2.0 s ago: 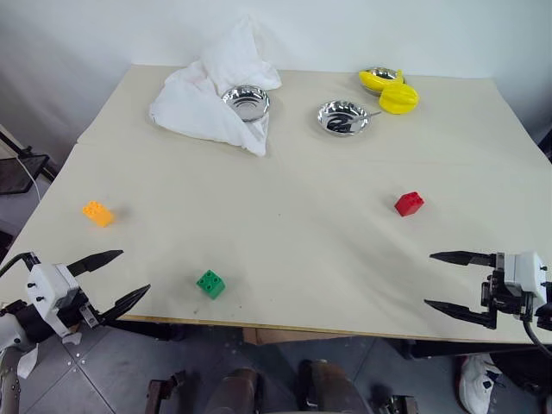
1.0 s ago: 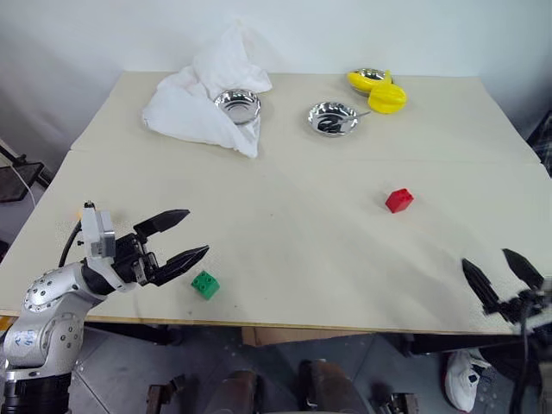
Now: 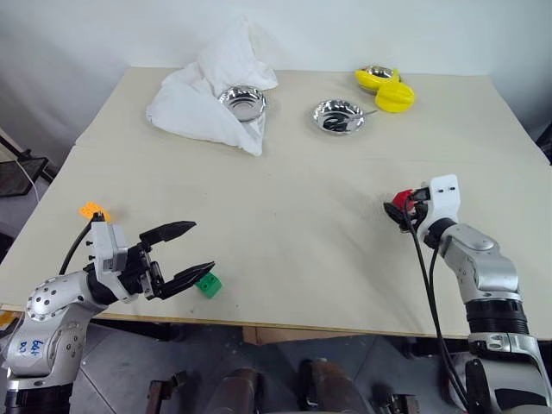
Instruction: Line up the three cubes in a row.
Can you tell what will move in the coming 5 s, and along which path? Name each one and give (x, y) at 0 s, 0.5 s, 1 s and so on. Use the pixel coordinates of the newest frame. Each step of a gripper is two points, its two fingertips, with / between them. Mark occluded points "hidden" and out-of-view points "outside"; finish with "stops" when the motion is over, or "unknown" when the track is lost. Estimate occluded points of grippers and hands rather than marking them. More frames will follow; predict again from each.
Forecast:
red toy block: (404, 202) (386, 214) (368, 231) (362, 240) (371, 239) (373, 240) (377, 242) (379, 242) (381, 243) (383, 243) (386, 243)
green toy block: (208, 284) (207, 285) (206, 285) (206, 286) (205, 286) (206, 285) (209, 284) (209, 283) (210, 282) (232, 259) (309, 219)
left gripper: (197, 223)/(215, 263) (197, 226)/(216, 266) (198, 230)/(217, 271) (198, 231)/(217, 273) (197, 226)/(215, 267) (170, 236)/(192, 271) (98, 274)/(131, 290) (147, 275)/(171, 290) (195, 275)/(211, 291) (228, 255)/(240, 270) (308, 213)/(311, 231)
right gripper: (405, 195)/(384, 204) (387, 206)/(375, 217) (366, 221)/(360, 239) (357, 229)/(355, 250) (366, 225)/(364, 249) (371, 215)/(374, 252) (383, 217)/(387, 261) (394, 230)/(399, 276) (406, 243)/(412, 291) (430, 245)/(429, 292) (471, 253)/(452, 295)

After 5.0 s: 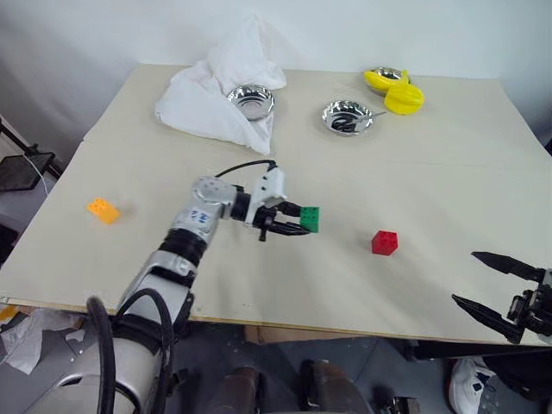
red toy block: (386, 243) (386, 243) (387, 243) (373, 238) (381, 241) (382, 242) (376, 240) stops
green toy block: (309, 219) (330, 238) (331, 238) (317, 235) (325, 236) stops
orange toy block: (103, 210) (106, 208) (108, 207) (91, 216) (97, 211) (105, 209) (97, 213) (94, 214) (103, 217) (192, 219) (261, 225)
left gripper: (308, 213)/(311, 231) (329, 231)/(330, 249) (329, 229)/(329, 255) (280, 204)/(279, 241) (119, 238)/(153, 255) (27, 270)/(76, 266) (49, 223)/(88, 229) (84, 210)/(122, 221) (100, 216)/(119, 223) (191, 213)/(203, 229) (260, 217)/(265, 237)
right gripper: (471, 253)/(452, 295) (468, 254)/(445, 298) (465, 260)/(441, 302) (435, 241)/(417, 285) (394, 220)/(384, 263) (384, 216)/(376, 257) (391, 217)/(384, 260) (394, 227)/(386, 272) (398, 228)/(389, 273) (423, 236)/(411, 280) (454, 262)/(436, 308)

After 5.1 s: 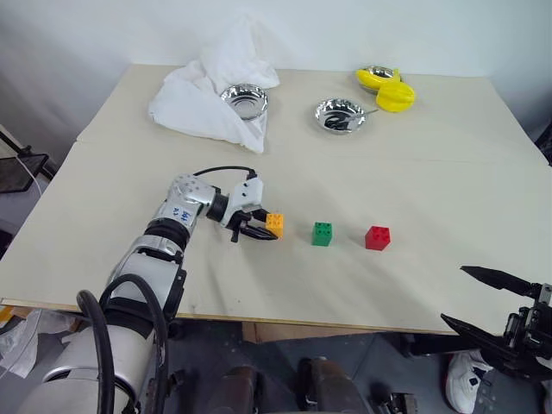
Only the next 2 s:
orange toy block: (274, 226) (284, 229) stops
left gripper: (274, 217)/(278, 238) (284, 222)/(287, 241) (253, 228)/(258, 251) (196, 237)/(207, 267) (137, 241)/(155, 278)
right gripper: (460, 267)/(441, 314) (455, 267)/(434, 314) (451, 261)/(434, 307) (450, 250)/(438, 294) (448, 235)/(440, 279)

